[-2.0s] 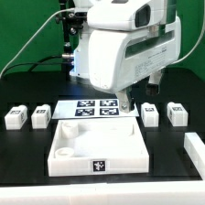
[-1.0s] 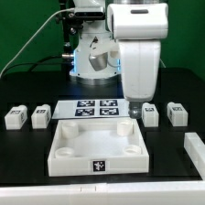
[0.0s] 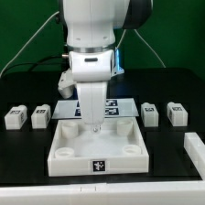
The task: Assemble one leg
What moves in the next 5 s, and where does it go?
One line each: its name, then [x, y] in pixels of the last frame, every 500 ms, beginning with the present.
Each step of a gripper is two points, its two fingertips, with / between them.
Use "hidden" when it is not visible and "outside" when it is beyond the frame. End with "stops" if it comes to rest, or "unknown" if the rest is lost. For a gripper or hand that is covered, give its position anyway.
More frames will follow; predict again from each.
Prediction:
white square tabletop: [99, 146] [99, 146] [98, 146] [105, 149] [127, 155] [150, 161] [152, 161] stops
gripper: [96, 133]/[96, 117] [96, 134]/[96, 121] [96, 128]/[96, 127] [96, 128]/[96, 127] [111, 134]/[111, 133] [139, 142]/[139, 140] [140, 144]/[138, 139] [141, 150]/[136, 133] [140, 151]/[136, 133] [140, 130]/[144, 115] [152, 122]/[173, 111]

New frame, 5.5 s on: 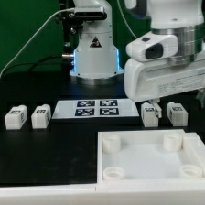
white table leg with tags: [177, 114] [177, 114] [177, 114] [177, 114] [177, 114] [177, 114] [177, 114] [177, 114] [177, 91] [171, 69] [174, 77]
gripper: [166, 116]/[196, 109] [167, 111]/[197, 105] [173, 105]/[203, 102] [172, 109]/[202, 105] [169, 114]/[197, 111] [171, 114]/[194, 112] [176, 114]/[189, 113] [176, 114]/[189, 113] [176, 98]/[190, 96] [163, 65]/[180, 62] [165, 67]/[181, 64]

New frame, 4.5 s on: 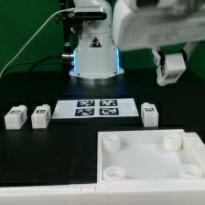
white table leg with tags: [171, 69] [174, 77] [173, 80] [183, 90] [191, 105] [193, 121] [191, 129] [191, 141] [193, 146] stops
gripper: [163, 65]/[180, 62] [165, 67]/[181, 64] [163, 69]/[180, 66] [176, 81]/[194, 78] [177, 90]/[196, 86] [182, 110]/[201, 106] [178, 117]/[198, 113] [178, 128]/[198, 124] [180, 133]/[200, 129] stops

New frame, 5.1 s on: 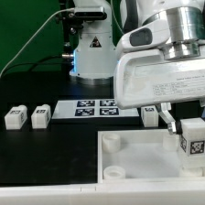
gripper: [181, 133]/[201, 130] [175, 135]/outside [170, 135]/outside [170, 136]/outside [171, 127]/outside [171, 133]/outside [176, 137]/outside [184, 134]/[203, 133] [182, 133]/[202, 138] [185, 131]/[199, 139] [195, 132]/[197, 140]

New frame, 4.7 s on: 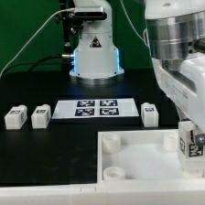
gripper: [190, 132]/[198, 141] [194, 130]/[199, 144] [184, 131]/outside [174, 135]/outside [184, 136]/outside [189, 134]/outside [196, 134]/[203, 142] [178, 135]/outside [171, 140]/outside [183, 141]/outside [186, 139]/outside

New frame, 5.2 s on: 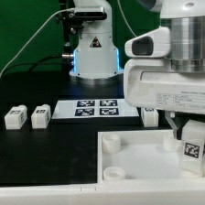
gripper: [185, 140]/outside [192, 139]/[201, 148] [189, 136]/outside [180, 139]/outside [171, 146]/outside [184, 144]/[203, 143] [183, 142]/[203, 147] [191, 141]/[199, 149] [189, 139]/[202, 154] [177, 142]/outside [173, 147]/outside

